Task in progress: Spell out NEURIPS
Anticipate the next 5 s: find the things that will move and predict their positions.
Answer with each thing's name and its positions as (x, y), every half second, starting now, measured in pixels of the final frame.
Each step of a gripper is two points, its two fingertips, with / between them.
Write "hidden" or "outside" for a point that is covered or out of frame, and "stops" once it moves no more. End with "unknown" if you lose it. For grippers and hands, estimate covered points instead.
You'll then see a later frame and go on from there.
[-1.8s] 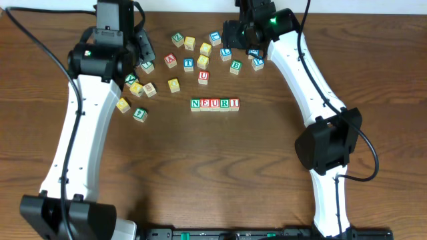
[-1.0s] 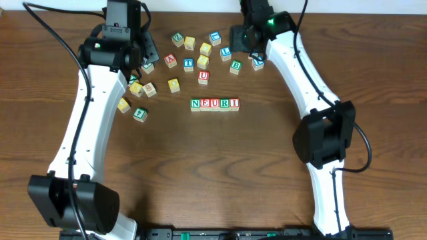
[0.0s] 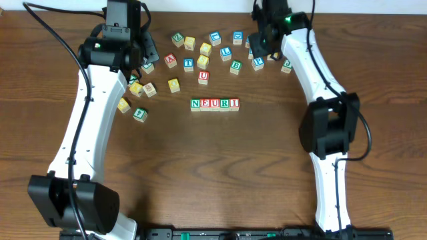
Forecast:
blue P block: (258, 63) (258, 64) (258, 65) (259, 66) (265, 69) (260, 90) (250, 103) (247, 105) (247, 105) (246, 103) (246, 101)
robot's right gripper: (253, 50)/(268, 46) (253, 58)/(264, 55) (255, 63)/(261, 61) (257, 65)/(262, 64) (267, 64)/(273, 64) (255, 95)/(261, 94) (244, 99)/(251, 99) (242, 103)/(249, 103) (243, 102)/(251, 101) (240, 97)/(249, 97) (245, 92)/(255, 92)

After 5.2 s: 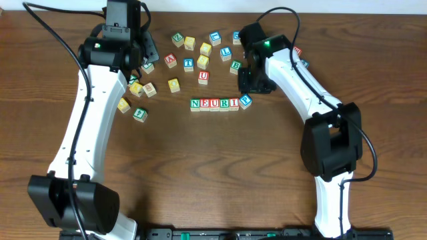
robot's right gripper: (246, 90)/(257, 90) (249, 93)/(259, 93) (255, 95)/(265, 95) (256, 101)/(265, 101) (253, 102)/(262, 102) (253, 102)/(261, 101) (247, 104)/(255, 103) (247, 96)/(254, 96) (248, 106)/(248, 106) (244, 108)/(244, 108) (245, 112)/(245, 112)

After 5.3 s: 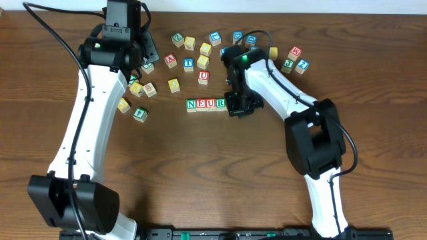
robot's left gripper: (135, 48)/(152, 43) (135, 48)/(152, 43) (135, 48)/(152, 43) (135, 48)/(152, 43) (135, 48)/(152, 43) (135, 49)/(153, 44) (142, 56)/(159, 52) (141, 54)/(162, 51) (148, 48)/(169, 46) (176, 34)/(200, 39) (202, 48)/(222, 57)
robot's right gripper: (240, 116)/(240, 116) (238, 113)/(238, 113) (237, 111)/(237, 111) (238, 110)/(238, 110) (251, 47)/(263, 47) (249, 49)/(264, 49) (248, 51)/(265, 52) (249, 52)/(267, 52) (255, 49)/(274, 50) (257, 49)/(277, 51) (260, 56)/(283, 58)

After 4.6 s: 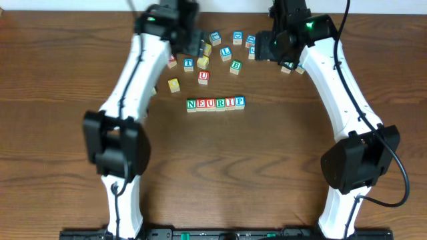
yellow S block: (203, 62) (203, 62) (203, 62) hidden hidden hidden (252, 87) (255, 88) stops
robot's left gripper: (186, 36)/(209, 43) (203, 51)/(222, 60) (204, 48)/(223, 57) (207, 57)/(217, 62) (208, 57)/(216, 61) (209, 41)/(218, 44) (248, 68)/(258, 71) (258, 73)/(269, 76) (168, 33)/(180, 32) (137, 36)/(148, 33) (137, 36)/(148, 33)
robot's right gripper: (257, 52)/(279, 54) (261, 57)/(283, 59) (262, 60)/(284, 61) (263, 60)/(285, 61) (263, 60)/(285, 61) (274, 52)/(297, 54) (313, 47)/(336, 54) (310, 50)/(334, 57) (273, 62)/(282, 63) (253, 77)/(253, 77) (253, 79)/(253, 79)

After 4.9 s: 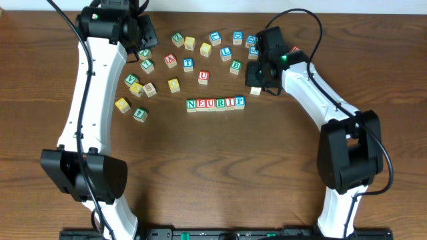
yellow S block: (256, 89) (255, 89) (255, 89) hidden (256, 89) (256, 89) (256, 89) (256, 93) (256, 101) stops
robot's right gripper: (253, 78)/(253, 78) (252, 83)/(252, 83) (249, 83)/(249, 83) (246, 90)/(246, 90) (248, 73)/(253, 73) (253, 74)/(264, 74) (252, 85)/(260, 85) (254, 90)/(259, 90) (252, 99)/(258, 99) (249, 95)/(259, 96) (257, 86)/(264, 86)

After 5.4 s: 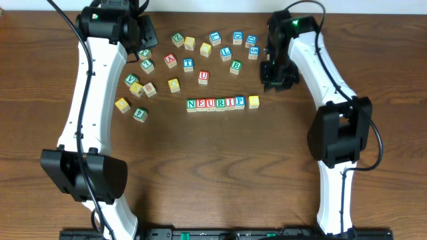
robot's left gripper: (136, 36)/(149, 33) (136, 36)/(149, 33) (136, 36)/(149, 33) (136, 36)/(149, 33) (136, 35)/(149, 32) (114, 23)/(136, 18) (101, 30)/(140, 21) stops
robot's right gripper: (266, 91)/(274, 91) (262, 101)/(269, 100) (258, 103)/(265, 102) (254, 103)/(262, 102) (254, 89)/(262, 88) (257, 64)/(272, 63) (287, 46)/(325, 47) (296, 44)/(336, 46) (300, 48)/(340, 49) (314, 28)/(357, 25) (336, 67)/(383, 65)

